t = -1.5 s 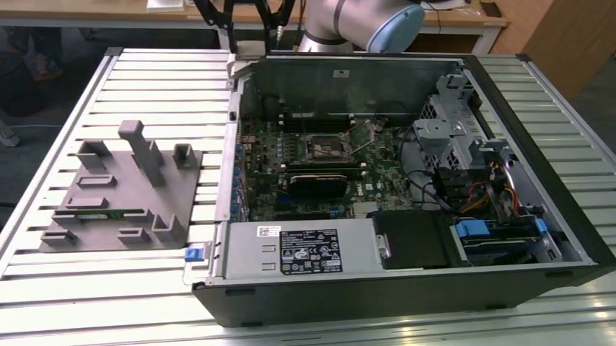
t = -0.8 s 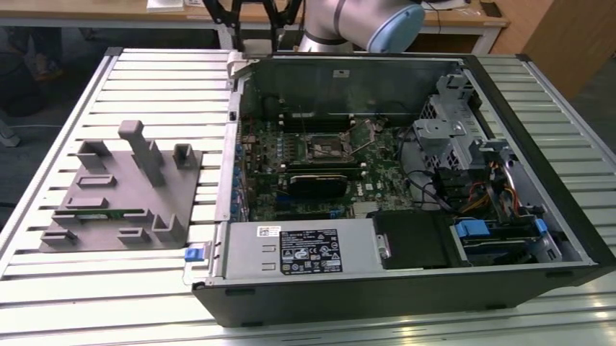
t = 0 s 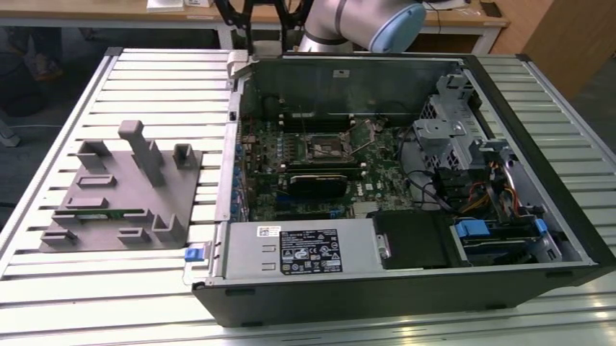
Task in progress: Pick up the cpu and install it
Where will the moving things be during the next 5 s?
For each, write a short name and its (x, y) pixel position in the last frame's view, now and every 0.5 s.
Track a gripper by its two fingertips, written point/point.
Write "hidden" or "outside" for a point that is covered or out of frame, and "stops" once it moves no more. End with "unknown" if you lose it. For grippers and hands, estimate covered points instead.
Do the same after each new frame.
silver square CPU: (268, 49) (274, 50) (280, 51) (286, 52) (291, 54) (295, 56) (298, 61) (301, 64) (305, 65) (312, 67) (317, 68)
black two-finger gripper: (250, 51)/(285, 51) (257, 52)/(291, 52) (263, 53)/(297, 53) (269, 54)/(303, 54) (275, 56)/(308, 56) (278, 58)/(312, 58) (281, 62)/(315, 62) (284, 66)/(319, 66) (288, 68)/(323, 68) (294, 70)/(329, 70) (299, 71)/(334, 71)

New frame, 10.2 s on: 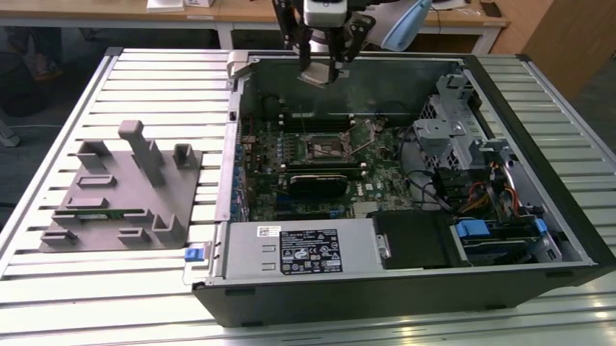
black two-finger gripper: (304, 70)/(332, 81) (305, 70)/(332, 82) (306, 71)/(331, 83) (306, 71)/(331, 84) (307, 71)/(330, 85) (308, 71)/(329, 86) (310, 72)/(329, 87) (311, 72)/(328, 89) stops

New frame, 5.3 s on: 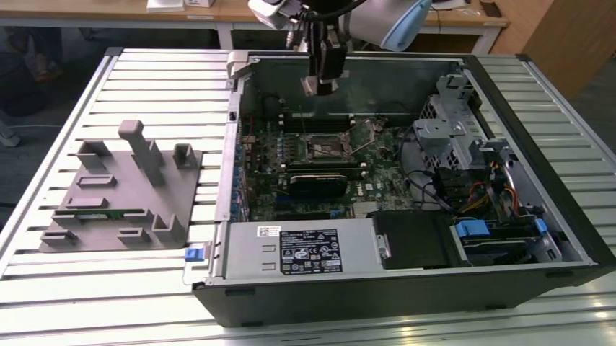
silver square CPU: (320, 85) (320, 87) (321, 88) (322, 90) (322, 92) (322, 94) (322, 96) (322, 97) (322, 99) stops
black two-finger gripper: (316, 76)/(324, 93) (317, 78)/(324, 95) (318, 80)/(324, 97) (319, 82)/(324, 99) (320, 84)/(324, 101) (321, 85)/(324, 103) (321, 87)/(324, 104) (321, 89)/(324, 106) (321, 90)/(324, 107) stops

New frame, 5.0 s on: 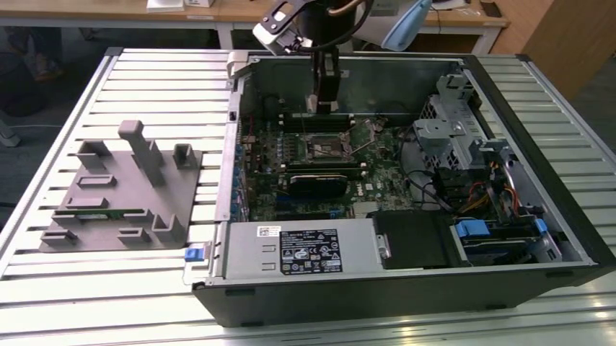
silver square CPU: (322, 103) (326, 108) (328, 111) (328, 112) (328, 113) stops
black two-finger gripper: (321, 94)/(323, 111) (325, 99)/(328, 116) (327, 102)/(330, 119) (327, 104)/(330, 121) (327, 105)/(330, 122) stops

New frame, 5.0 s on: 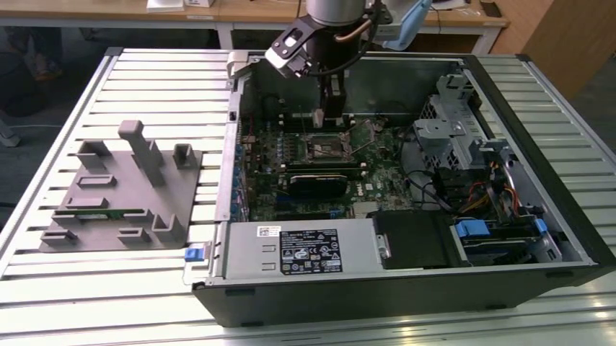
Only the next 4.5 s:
silver square CPU: (328, 118) (328, 119) (328, 120) (328, 120) (327, 121) (328, 123) (328, 125) (329, 127) (329, 130) (329, 133)
black two-finger gripper: (327, 110)/(329, 127) (327, 110)/(329, 128) (327, 111)/(329, 128) (327, 111)/(329, 129) (327, 112)/(329, 130) (327, 114)/(329, 131) (327, 117)/(329, 133) (328, 119)/(329, 136) (328, 122)/(330, 139) (328, 125)/(330, 141)

